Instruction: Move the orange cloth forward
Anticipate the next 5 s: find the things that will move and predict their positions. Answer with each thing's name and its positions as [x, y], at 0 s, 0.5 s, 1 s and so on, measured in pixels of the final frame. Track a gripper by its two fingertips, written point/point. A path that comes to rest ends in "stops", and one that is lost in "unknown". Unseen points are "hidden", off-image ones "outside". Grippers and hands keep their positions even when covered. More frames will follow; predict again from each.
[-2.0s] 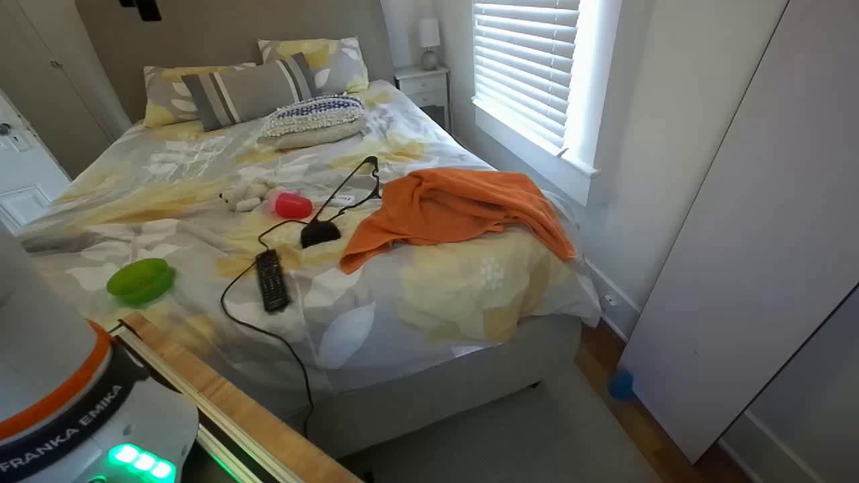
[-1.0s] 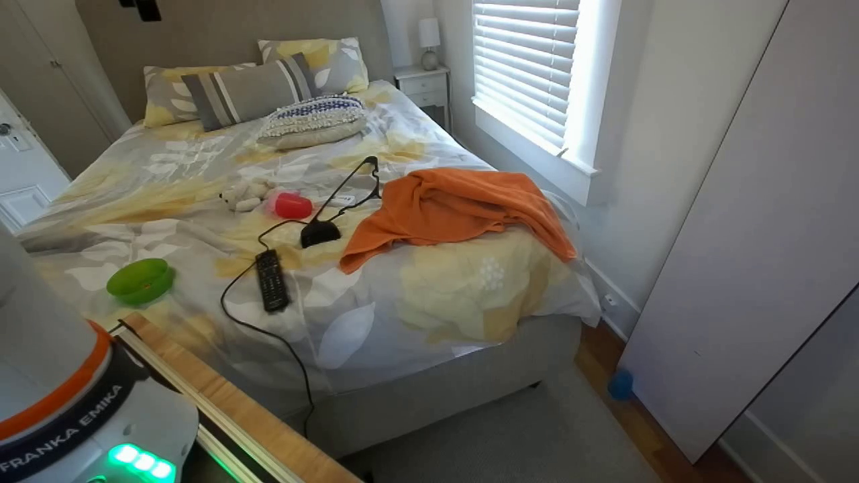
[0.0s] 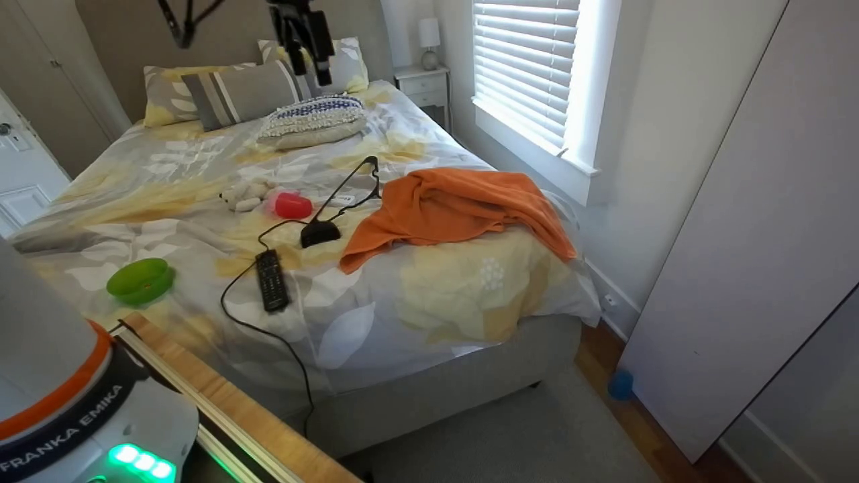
orange cloth: [458, 211] [458, 211] [458, 211] [458, 211] [458, 211] [458, 211] [458, 212] [455, 206] [447, 181] [431, 131] [423, 111]
gripper: [328, 86]/[304, 77] [397, 129]/[378, 117] [426, 165]/[413, 148] [428, 168]/[416, 150] [428, 186]/[423, 165] [439, 197]/[436, 174] [441, 197]/[440, 184] [428, 189]/[428, 186] [438, 114]/[437, 111] [406, 5]/[404, 2] outside

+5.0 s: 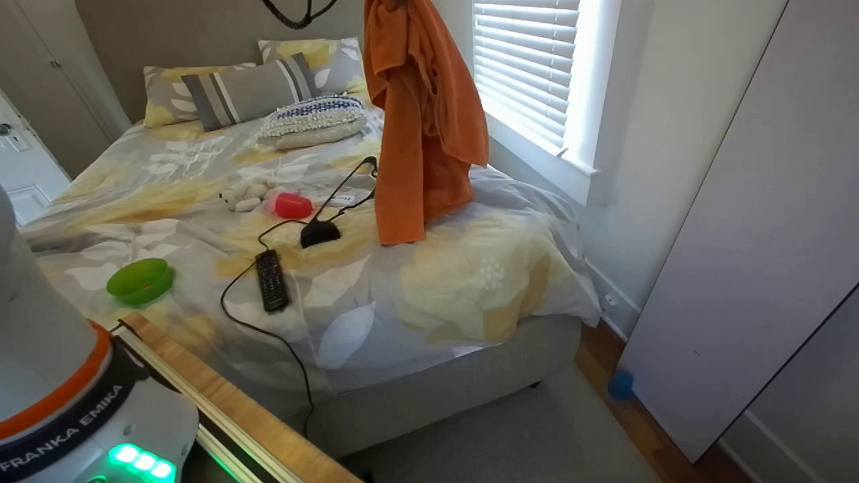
orange cloth: [423, 111] [419, 91] [396, 47] [352, 50] [324, 56] [308, 61] [299, 74] [296, 93] [295, 113] [294, 134] [297, 152]
gripper: outside outside outside outside outside outside outside [248, 12]/[243, 10] [258, 54]/[252, 53] [280, 77]/[275, 76] [280, 92]/[268, 91]

